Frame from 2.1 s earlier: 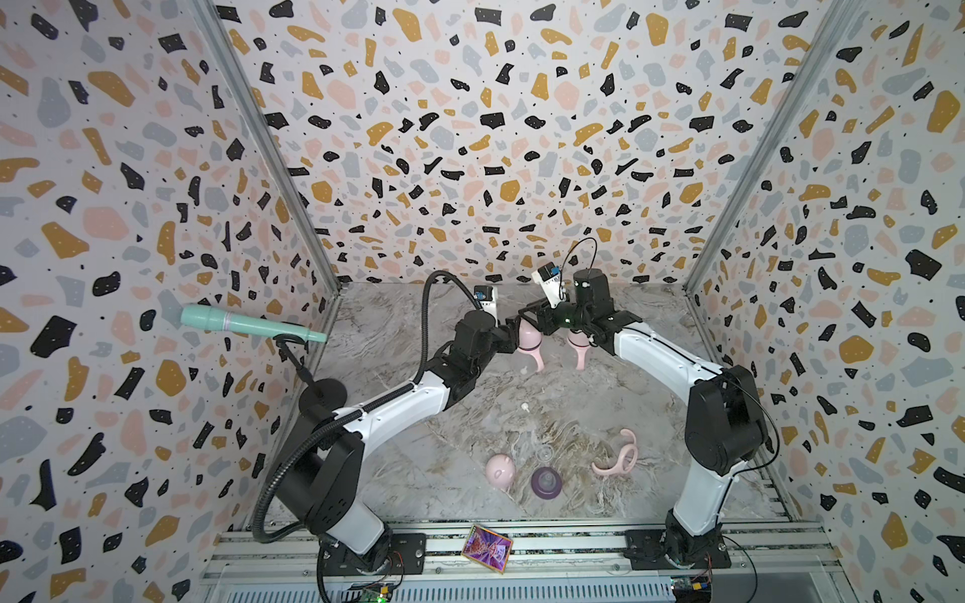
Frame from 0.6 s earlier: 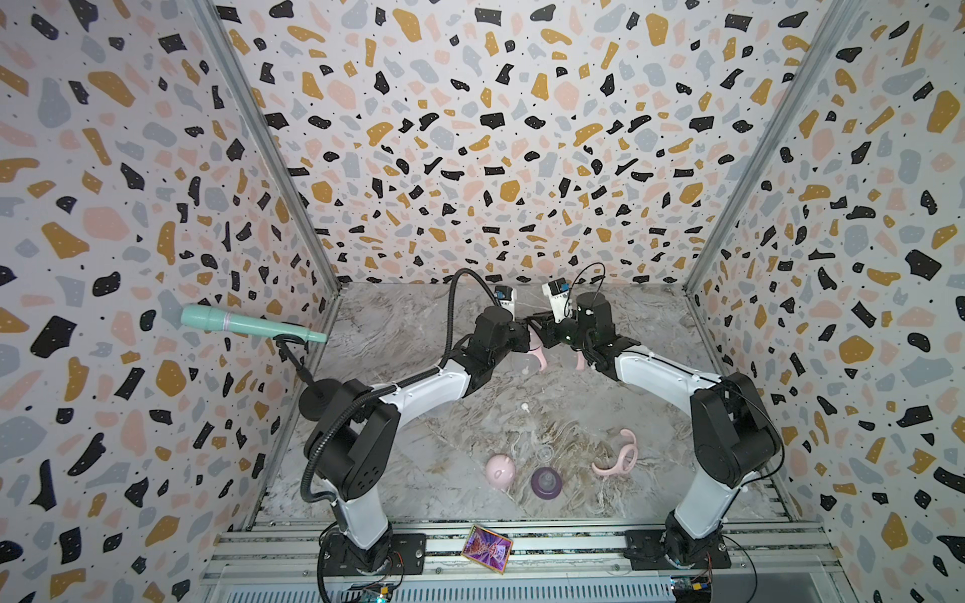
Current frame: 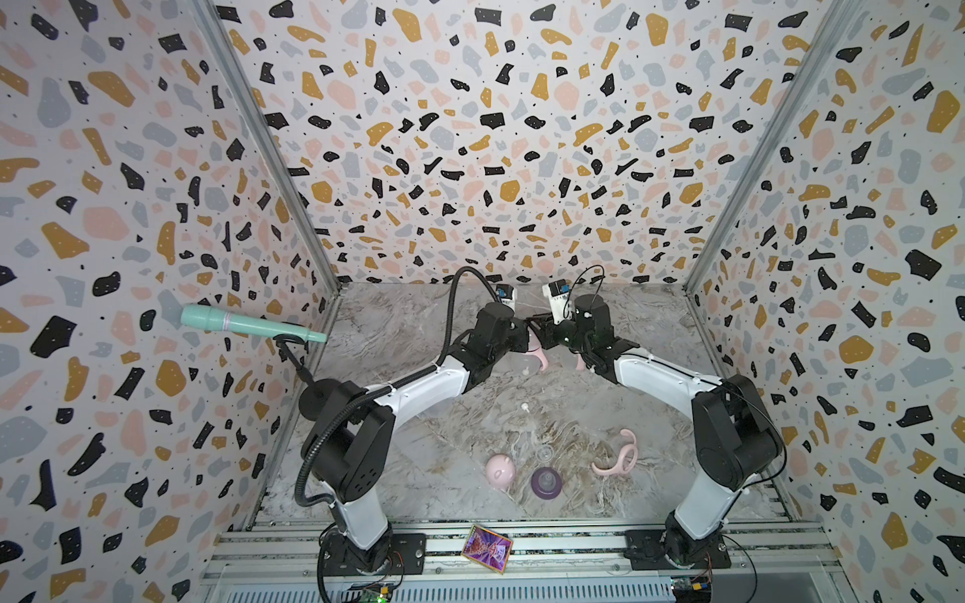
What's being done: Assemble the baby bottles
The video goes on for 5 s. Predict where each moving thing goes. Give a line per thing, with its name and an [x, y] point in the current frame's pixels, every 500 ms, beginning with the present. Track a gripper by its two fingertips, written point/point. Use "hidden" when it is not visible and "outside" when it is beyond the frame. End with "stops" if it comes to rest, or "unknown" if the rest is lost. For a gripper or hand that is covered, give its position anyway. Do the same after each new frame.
clear bottle body: hidden hidden hidden hidden [431, 386] [431, 386] [431, 386] [452, 376] [502, 350] [502, 365] [499, 369]
robot's left gripper: [521, 322]/[530, 323] [495, 292]/[518, 294] [434, 335]/[476, 338] [400, 349]/[445, 348] [338, 365]/[384, 350] [336, 372]/[381, 356] [337, 372]/[383, 358] [355, 359]/[401, 354] [434, 347]/[469, 378] [485, 358]/[508, 398] [492, 358]/[510, 392]
robot's right gripper: [526, 323]/[532, 321] [524, 323]/[531, 321] [520, 316]/[527, 313] [502, 309]/[525, 294] [442, 412]/[455, 376] [424, 403]/[443, 373] [414, 398]/[430, 374] [425, 392]/[438, 375] [509, 323]/[524, 311] [495, 351]/[504, 334] [491, 359]/[496, 341]

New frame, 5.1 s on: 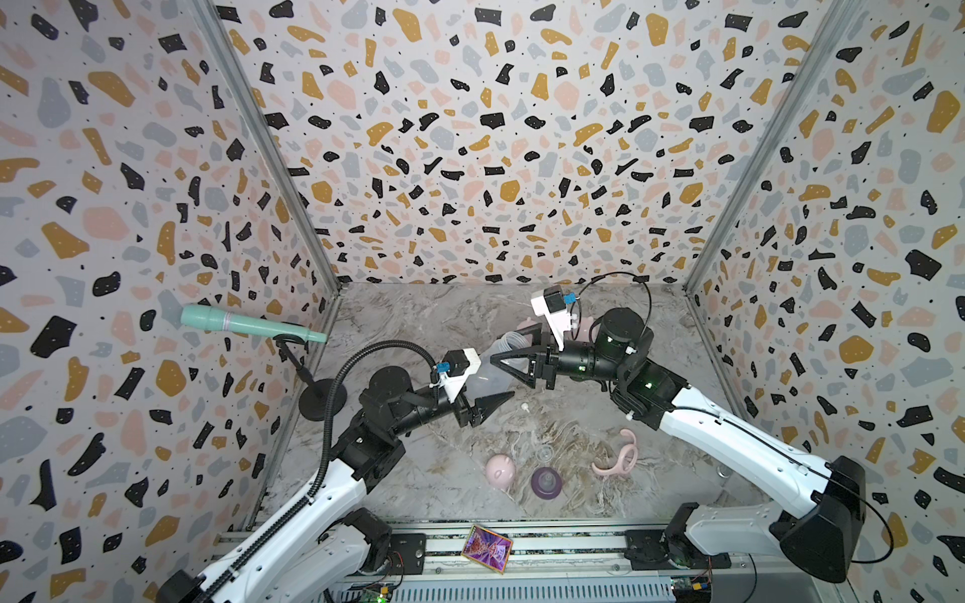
clear bottle body: [499, 369] [485, 368] [469, 366] [463, 371] [467, 373] [470, 375] [470, 375] [470, 375] [470, 375] [480, 382] [493, 390]
pink handle ring: [620, 458] [620, 458] [620, 458] hidden hidden hidden hidden [606, 442] [598, 438] [574, 392] [547, 335]
robot's left gripper: [494, 360]/[510, 391] [482, 359]/[503, 386] [456, 370]/[482, 389] [452, 375]/[478, 393] [455, 377]/[481, 396] [458, 378]/[483, 398] [458, 378]/[483, 398] [458, 378]/[483, 398] [458, 378]/[483, 398] [479, 389]/[498, 412] [494, 393]/[506, 423]
robot's right gripper: [491, 358]/[496, 342] [500, 365]/[515, 342] [556, 415]/[574, 409] [594, 465]/[615, 469] [592, 468]/[613, 478] [597, 461]/[616, 477] [613, 464]/[623, 471] [608, 459]/[618, 463] [602, 465]/[610, 467] [597, 408]/[601, 408] [548, 341]/[551, 339]

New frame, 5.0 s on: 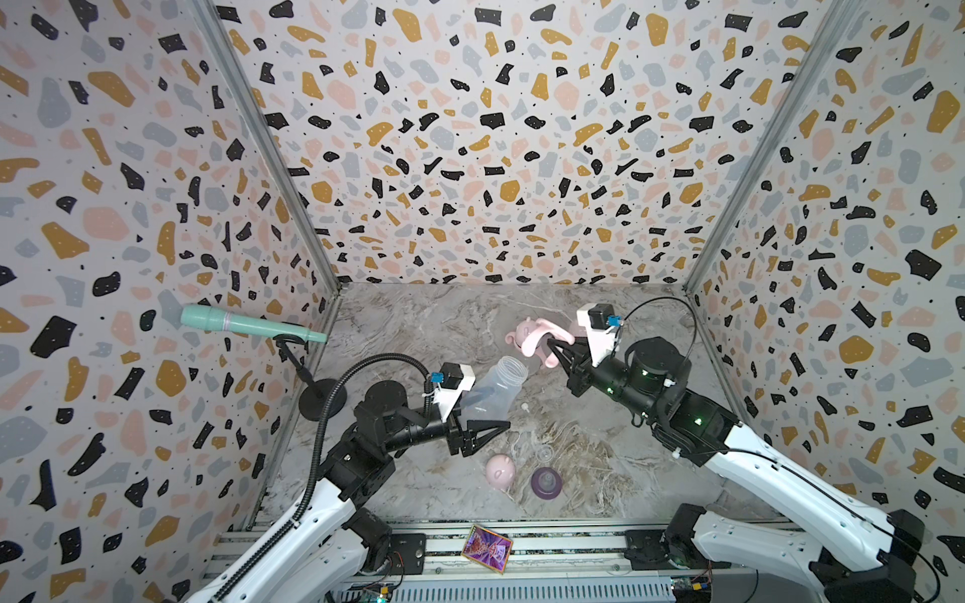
clear bottle body: [493, 390] [490, 385] [489, 387] [492, 392] [493, 388] [487, 375] [471, 365] [457, 371] stops
pink handle ring: [547, 335] [520, 361] [504, 370] [507, 377] [504, 376] [492, 363] [475, 349] [463, 355] [457, 359] stops
robot's left gripper: [494, 393]/[506, 423] [495, 389]/[505, 420] [496, 390]/[505, 421] [499, 393]/[507, 424] [498, 395]/[506, 424] [492, 380]/[504, 407] [469, 360]/[491, 384] [448, 370]/[474, 393] stops
robot's right gripper: [548, 341]/[551, 339] [518, 357]/[521, 354] [506, 362]/[509, 359] [510, 367]/[513, 363] [507, 368]/[510, 365] [502, 372]/[511, 360] [510, 410]/[527, 380] [539, 451]/[554, 437] [543, 455]/[557, 445] [537, 457]/[546, 449] [538, 457]/[540, 454]

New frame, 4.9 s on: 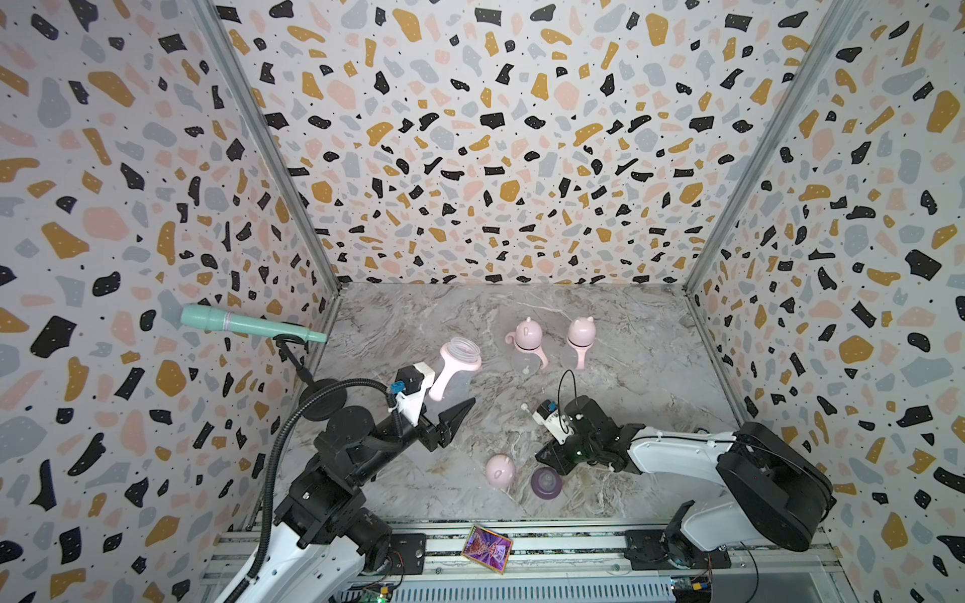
clear bottle body: [452, 375] [464, 384] [473, 392] [477, 397] [480, 399] [480, 399] [480, 399] [470, 398] [472, 398] [467, 399] [461, 399]
pink handle ring: [458, 362] [471, 369] [481, 379] [486, 387] [487, 389] [487, 389] [487, 389] [478, 387] [480, 387] [475, 389] [467, 389]
clear nipple with weighted straw: [540, 434] [531, 407] [516, 379] [502, 360] [493, 354] [498, 351] [488, 359] [501, 359] [488, 378] [481, 368] [476, 372]
robot's left gripper: [447, 375]/[472, 398] [455, 376]/[479, 400] [468, 388]/[488, 417] [472, 390]/[490, 421] [472, 390]/[490, 422] [472, 390]/[490, 422] [472, 389]/[490, 421] [468, 381]/[488, 415] [467, 381]/[488, 414] [463, 380]/[485, 413] [456, 378]/[480, 409]
robot's right gripper: [538, 458]/[540, 456] [528, 423]/[531, 420] [517, 381]/[518, 376] [493, 362]/[494, 356] [494, 360]/[495, 354] [494, 358]/[495, 351] [487, 365]/[487, 359] [503, 366]/[503, 362] [492, 389]/[491, 386] [486, 377]/[486, 371] [489, 374]/[491, 365]

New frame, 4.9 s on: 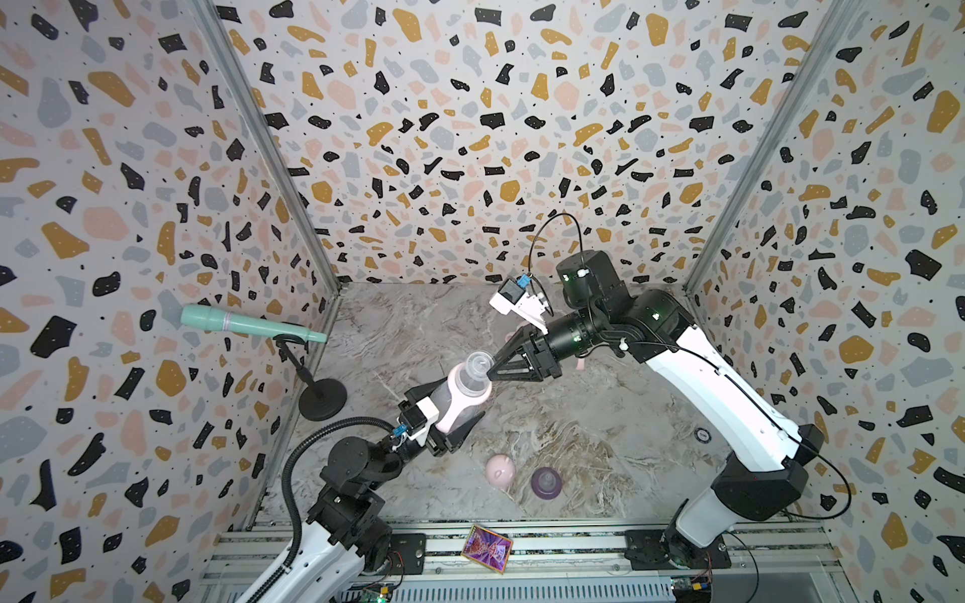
clear bottle body: [461, 399] [461, 398] [463, 398] [463, 398] [464, 397] [464, 396] [464, 396] [462, 394] [454, 387] [448, 382] [445, 381]
pink handle ring: [467, 389] [467, 387] [469, 386] [469, 387] [469, 386] [469, 385] [469, 385] [466, 382] [458, 374] [452, 368] [448, 368]
clear nipple with weighted straw: [477, 371] [472, 378] [473, 377] [473, 378] [474, 377] [474, 375] [474, 375] [472, 373] [463, 365] [456, 361] [453, 359]
robot's left gripper: [457, 378]/[481, 410] [456, 378]/[480, 409] [457, 377]/[481, 409] [459, 379]/[482, 410] [458, 378]/[482, 409] [458, 377]/[482, 408] [459, 378]/[482, 409] [458, 377]/[482, 408] [445, 372]/[472, 397] stops
robot's right gripper: [489, 375]/[490, 366] [488, 363]/[490, 353] [481, 362]/[484, 351] [474, 369]/[478, 358] [486, 364]/[491, 349] [489, 369]/[494, 355] [486, 368]/[492, 354] [491, 357]/[498, 342] [544, 441]/[572, 420] [540, 492]/[568, 468] [537, 499]/[563, 474]

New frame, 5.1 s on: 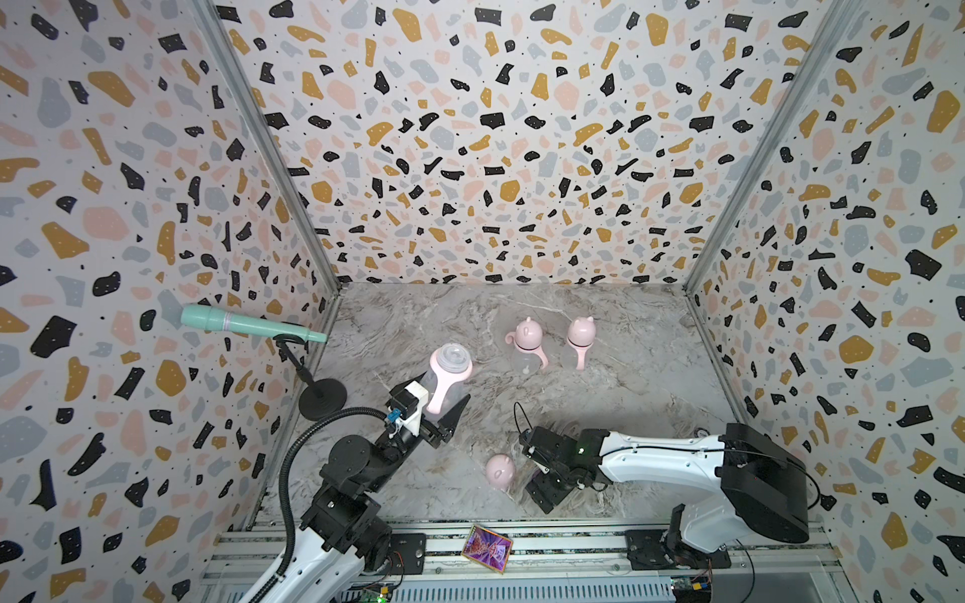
clear bottle body: [445, 381] [445, 381] [462, 389] [479, 398] [494, 408] [495, 412] [495, 414] [493, 416] [490, 419] [473, 405] [452, 387]
pink handle ring: [448, 368] [448, 368] [466, 376] [487, 386] [504, 401] [505, 408] [504, 409] [503, 412] [501, 414] [485, 398] [464, 377]
clear nipple with weighted straw: [452, 359] [452, 359] [472, 368] [493, 379] [513, 392] [518, 396] [520, 399] [518, 403] [516, 406] [499, 390] [478, 369]
purple screw collar: hidden hidden hidden hidden [527, 372] [518, 394] [521, 399] [518, 403] [516, 406] [498, 390] [477, 369]
robot's left gripper: [438, 371]/[466, 394] [438, 371]/[466, 394] [438, 371]/[466, 394] [476, 389]/[494, 419] [494, 394]/[504, 432] [495, 400]/[504, 438] [495, 400]/[503, 439] [496, 409]/[503, 447] [495, 413]/[499, 452] [472, 392]/[487, 427] [436, 365]/[459, 393]
robot's right gripper: [535, 499]/[561, 473] [535, 496]/[558, 472] [540, 494]/[559, 474] [540, 396]/[560, 380] [509, 403]/[519, 374] [512, 408]/[523, 378] [515, 418]/[523, 389] [515, 424]/[522, 394] [514, 432]/[519, 400] [487, 407]/[498, 384] [463, 375]/[479, 372]

